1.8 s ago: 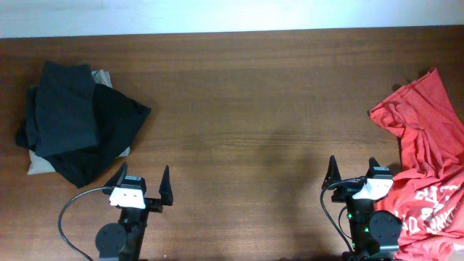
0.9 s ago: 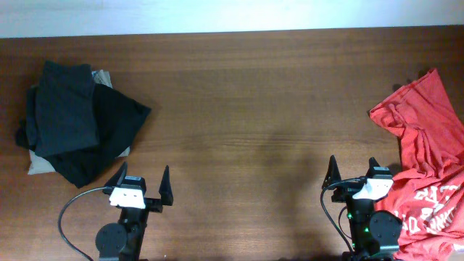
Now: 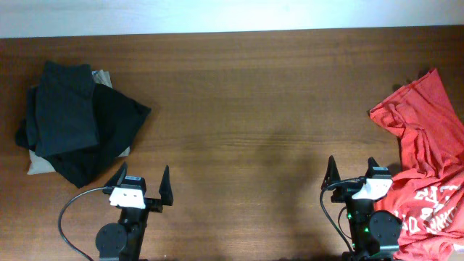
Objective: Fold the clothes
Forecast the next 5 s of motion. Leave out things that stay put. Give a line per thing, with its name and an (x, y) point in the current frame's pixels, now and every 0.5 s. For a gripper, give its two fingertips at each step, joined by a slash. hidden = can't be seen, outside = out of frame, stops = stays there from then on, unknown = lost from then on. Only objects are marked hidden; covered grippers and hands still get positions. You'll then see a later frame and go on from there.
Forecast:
red soccer T-shirt: (426, 170) (426, 170) (426, 170) (424, 170) (317, 163) (317, 163) (287, 148) (246, 128) (234, 122) (229, 120) (226, 121)
robot's left gripper: (127, 164)/(166, 168) (131, 172)/(170, 177) (137, 175)/(173, 176) (138, 176)/(173, 177) (138, 171)/(174, 173) (193, 185)/(219, 180) (218, 165)/(218, 165) (168, 140)/(200, 134) (235, 189)/(236, 188) (168, 184)/(195, 173) (200, 177)/(201, 176)
robot's right gripper: (332, 157)/(369, 158) (330, 161)/(367, 163) (341, 177)/(374, 194) (365, 186)/(366, 186) (231, 158)/(253, 148) (288, 151)/(321, 150) (300, 157)/(336, 158) (326, 153)/(362, 162) stops

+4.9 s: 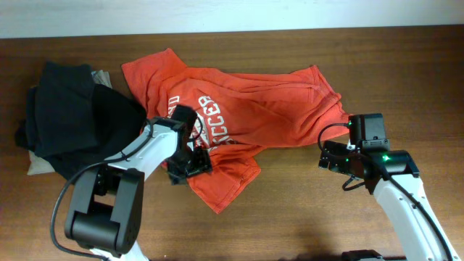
red soccer T-shirt: (228, 120) (215, 126) (210, 127) (215, 127) (225, 132) (225, 132) (226, 132) (228, 133) (234, 134) (249, 153) (259, 98)
robot's left gripper: (190, 182)/(210, 175) (160, 189)/(160, 189) (142, 188)/(142, 188) (143, 181)/(143, 181) (142, 178)/(142, 178) (142, 177)/(142, 177) (142, 177)/(142, 177) (142, 176)/(142, 176) (128, 150)/(128, 150) (80, 136)/(80, 136) outside
robot's right gripper: (326, 155)/(362, 164) (325, 156)/(360, 164) (303, 127)/(326, 131) (329, 115)/(329, 115) (327, 133)/(359, 144) (325, 142)/(344, 150) (326, 157)/(331, 159) (330, 154)/(331, 154) (384, 140)/(384, 140) (461, 144)/(462, 144) (396, 36)/(396, 36)

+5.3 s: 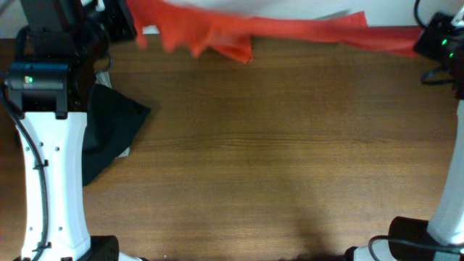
red soccer T-shirt: (261, 29) (279, 112) (281, 125) (279, 118) (279, 118) (279, 118) (276, 121) (262, 133) stops
robot's left gripper: (121, 4)/(121, 4) (170, 161)/(170, 161) (165, 165)/(165, 165) (185, 111)/(186, 111) (166, 142)/(187, 135) (165, 151)/(173, 149) (152, 160)/(152, 160) (138, 182)/(139, 182) (143, 104)/(170, 100) (184, 71)/(207, 72) (194, 85)/(194, 85)
robot's right gripper: (438, 38)/(439, 38) (400, 170)/(400, 170) (408, 173)/(408, 173) (397, 137)/(397, 137) (376, 134)/(393, 144) (373, 156)/(373, 156) (374, 160)/(374, 160) (382, 183)/(382, 183) (382, 136)/(402, 151) stops

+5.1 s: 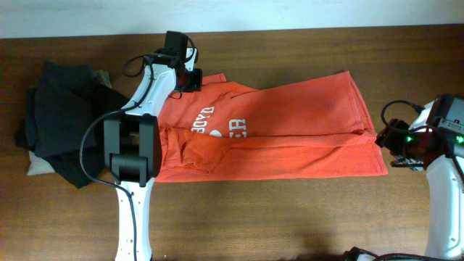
red soccer T-shirt: (262, 133) (262, 131) (262, 130) (262, 130) (263, 130) (263, 130) (264, 130) (263, 135) (263, 143) (264, 147) (264, 147)
robot's left gripper: (195, 85)/(195, 85) (189, 68)/(205, 69) (215, 71)/(232, 76) (213, 71)/(231, 76) (223, 57)/(223, 57) (199, 70)/(199, 70) (200, 72)/(200, 72) (173, 75)/(173, 75) (168, 127)/(168, 127) (169, 149)/(169, 149) (155, 143)/(156, 143)
robot's right gripper: (379, 135)/(399, 150) (376, 137)/(396, 151) (376, 137)/(396, 151) (376, 137)/(396, 151) (381, 133)/(395, 143) (335, 77)/(353, 80) (344, 72)/(345, 72) (375, 92)/(375, 92) (382, 133)/(382, 133) (378, 144)/(378, 144) (376, 153)/(377, 153)

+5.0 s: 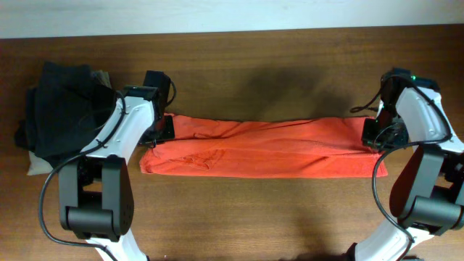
red soccer T-shirt: (264, 147) (264, 147) (264, 148) (264, 148) (264, 148) (264, 148) (264, 148) (264, 148) (264, 148) (264, 147) (239, 147)
robot's left gripper: (155, 143)/(156, 143) (150, 148)/(164, 146) (178, 145)/(190, 143) (195, 147)/(200, 147) (194, 125)/(207, 125) (168, 155)/(185, 156) (172, 152)/(172, 152) (146, 138)/(164, 137) (166, 136)/(184, 134) stops
robot's right gripper: (376, 154)/(377, 154) (369, 151)/(390, 158) (366, 149)/(388, 157) (366, 149)/(388, 157) (366, 149)/(388, 157) (366, 150)/(388, 157) (366, 150)/(388, 157) (366, 150)/(388, 158) (360, 145)/(384, 151) (374, 141)/(374, 142) (276, 128)/(281, 127)

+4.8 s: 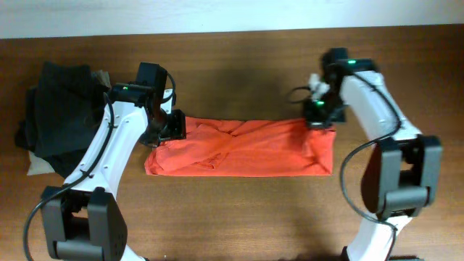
red soccer T-shirt: (242, 147) (235, 147) (235, 147) (235, 147) (238, 153) (239, 157) (239, 157) (239, 157) (236, 159) (238, 161) (244, 162)
robot's left gripper: (165, 138)/(185, 135) (165, 139)/(185, 136) (165, 139)/(185, 137) (165, 140)/(185, 137) (165, 141)/(185, 138) (165, 141)/(185, 138) (164, 141)/(186, 138) (167, 138)/(195, 140) (151, 132)/(152, 132) (251, 147)/(254, 148) (206, 111)/(223, 112)
robot's right gripper: (309, 128)/(309, 128) (260, 136)/(271, 134) (261, 136)/(275, 134) (258, 142)/(273, 140) (272, 148)/(273, 148) (271, 159)/(272, 159) (261, 148)/(277, 144) (298, 160)/(312, 159) (327, 139)/(341, 140) (329, 141)/(343, 141) (298, 140)/(309, 140)

